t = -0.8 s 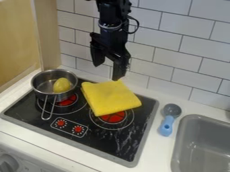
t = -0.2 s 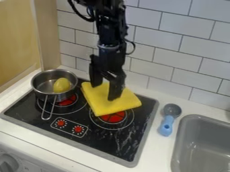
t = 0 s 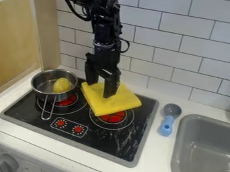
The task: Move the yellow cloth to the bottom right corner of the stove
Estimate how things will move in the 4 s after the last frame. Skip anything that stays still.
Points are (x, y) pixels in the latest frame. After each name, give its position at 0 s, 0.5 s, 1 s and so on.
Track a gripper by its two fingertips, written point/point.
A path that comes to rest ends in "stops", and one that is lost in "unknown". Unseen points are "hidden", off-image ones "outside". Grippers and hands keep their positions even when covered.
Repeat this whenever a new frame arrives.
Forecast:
yellow cloth: (110, 97) (110, 97) (110, 97) (109, 100) (108, 107) (115, 117) (125, 127) (129, 136) (129, 140)
black robot gripper: (91, 84)/(107, 97) (95, 84)/(111, 97) (97, 87)/(113, 99) (96, 91)/(112, 104) (94, 97)/(112, 110) (100, 106)/(119, 121) (109, 115)/(129, 132) (113, 122)/(133, 140) (113, 121)/(133, 140)

